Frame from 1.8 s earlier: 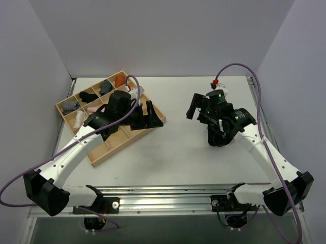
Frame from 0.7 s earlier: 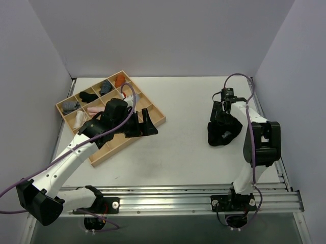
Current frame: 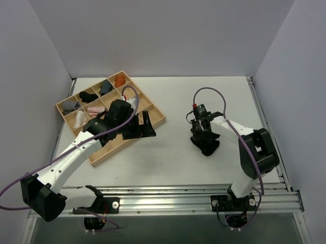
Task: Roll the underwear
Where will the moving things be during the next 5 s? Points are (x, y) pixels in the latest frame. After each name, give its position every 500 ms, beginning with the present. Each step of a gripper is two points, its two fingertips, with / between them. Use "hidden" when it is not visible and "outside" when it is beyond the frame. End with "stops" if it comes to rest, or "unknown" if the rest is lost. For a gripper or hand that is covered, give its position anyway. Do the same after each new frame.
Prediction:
black underwear: (205, 141) (200, 140) (201, 140) (203, 140) (203, 139) (199, 118) (196, 128) (197, 142) (198, 142) (198, 142) (187, 137)
robot's left gripper: (140, 136)/(155, 134) (147, 146)/(161, 144) (168, 147)/(181, 146) (182, 147)/(195, 147) (193, 146)/(197, 146) (185, 111)/(185, 111) (181, 138)/(181, 138) (169, 147)/(182, 151) (162, 152)/(175, 154) (169, 152)/(174, 152) (158, 143)/(164, 143)
robot's right gripper: (195, 139)/(197, 139) (195, 136)/(197, 136) (214, 132)/(216, 132) (218, 134)/(219, 134) (218, 133)/(220, 134) (223, 90)/(225, 91) (223, 133)/(225, 134) (222, 132)/(229, 138) (220, 146)/(228, 153) (217, 149)/(225, 155) (202, 139)/(210, 144)

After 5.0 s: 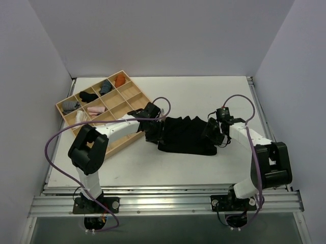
black underwear: (186, 137) (187, 137) (190, 138) (193, 138) (194, 135) (201, 112) (199, 118) (200, 131) (202, 145) stops
robot's left gripper: (158, 143)/(165, 143) (156, 143)/(166, 143) (156, 143)/(167, 143) (158, 147)/(170, 147) (168, 151)/(169, 151) (184, 99)/(184, 99) (174, 127)/(174, 127) (181, 148)/(181, 148) (176, 132)/(182, 131) (170, 123)/(180, 122) (174, 141)/(183, 142)
robot's right gripper: (202, 138)/(210, 143) (207, 147)/(218, 152) (213, 151)/(214, 152) (217, 153)/(219, 154) (217, 153)/(219, 154) (230, 98)/(232, 100) (232, 124)/(233, 125) (241, 139)/(243, 140) (222, 120)/(227, 125) (228, 122)/(234, 127) (231, 141)/(236, 145)

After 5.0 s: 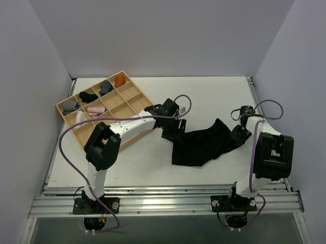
robot's left gripper: (174, 141)/(184, 142) (175, 131)/(184, 131) (173, 129)/(182, 129) (174, 134)/(183, 137) (174, 134)/(179, 135) (172, 128)/(180, 129) (166, 135)/(174, 136) (173, 130)/(182, 132) (173, 129)/(182, 132) (175, 129)/(182, 133) (177, 132)/(179, 133)
robot's right gripper: (232, 142)/(236, 145) (237, 142)/(241, 145) (235, 139)/(241, 143) (221, 113)/(228, 119) (220, 116)/(226, 119) (220, 114)/(226, 117) (219, 119)/(225, 121) (221, 121)/(224, 121) (221, 119)/(224, 120) stops

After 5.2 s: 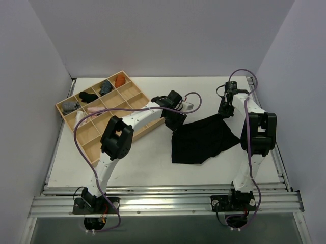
black underwear: (203, 140) (203, 138) (202, 130) (202, 123) (205, 118) (220, 123) (220, 134) (210, 138) (206, 137) (206, 135) (206, 135)
robot's left gripper: (177, 132)/(179, 134) (176, 132)/(181, 135) (179, 134)/(179, 134) (180, 129)/(180, 129) (182, 110)/(182, 110) (191, 124)/(191, 124) (188, 130)/(188, 130) (174, 138)/(174, 138) (168, 123)/(173, 124) (177, 136)/(183, 137) (173, 138)/(178, 139)
robot's right gripper: (221, 118)/(223, 118) (221, 117)/(223, 118) (221, 117)/(223, 118) (226, 107)/(228, 108) (231, 93)/(233, 94) (251, 102)/(252, 103) (263, 110)/(265, 111) (222, 118)/(224, 119) (211, 102)/(215, 104) (214, 116)/(218, 118) (200, 144)/(203, 145)

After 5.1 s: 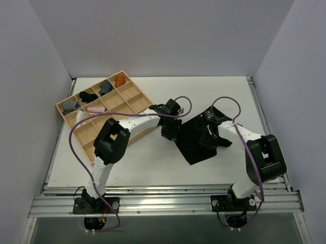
robot's left gripper: (172, 139)/(177, 140) (165, 136)/(170, 137) (173, 137)/(178, 137) (184, 149)/(189, 149) (179, 153)/(184, 153) (169, 159)/(176, 159) (160, 139)/(169, 138) (160, 139)/(169, 137) (163, 142)/(171, 139) (166, 144)/(173, 141) (168, 144)/(172, 142)
robot's right gripper: (201, 148)/(205, 149) (193, 156)/(197, 157) (204, 132)/(208, 134) (228, 125)/(230, 127) (233, 129)/(235, 131) (232, 129)/(236, 131) (207, 124)/(212, 125) (175, 160)/(182, 159) (181, 161)/(188, 160) (186, 166)/(193, 165) (187, 169)/(192, 168)

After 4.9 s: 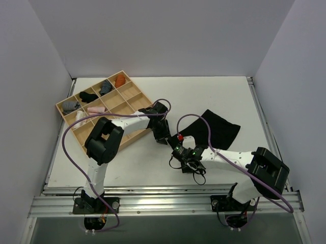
black underwear: (206, 139) (200, 142) (185, 149) (174, 150) (174, 147) (175, 146) (180, 141) (185, 136) (192, 133) (196, 132) (196, 132)
robot's left gripper: (168, 144)/(172, 142) (166, 143)/(166, 143) (150, 149)/(150, 149) (138, 154)/(138, 154) (146, 139)/(146, 139) (155, 127)/(155, 127) (167, 116)/(167, 116) (179, 116)/(179, 116) (191, 111)/(191, 111) (201, 111)/(201, 111) (196, 116)/(202, 112)
robot's right gripper: (187, 169)/(192, 168) (180, 173)/(182, 173) (166, 183)/(167, 182) (156, 178)/(158, 178) (163, 163)/(165, 163) (174, 145)/(176, 145) (182, 137)/(183, 137) (192, 136)/(194, 136) (203, 131)/(205, 132) (206, 130)/(210, 132) (222, 130)/(225, 132)

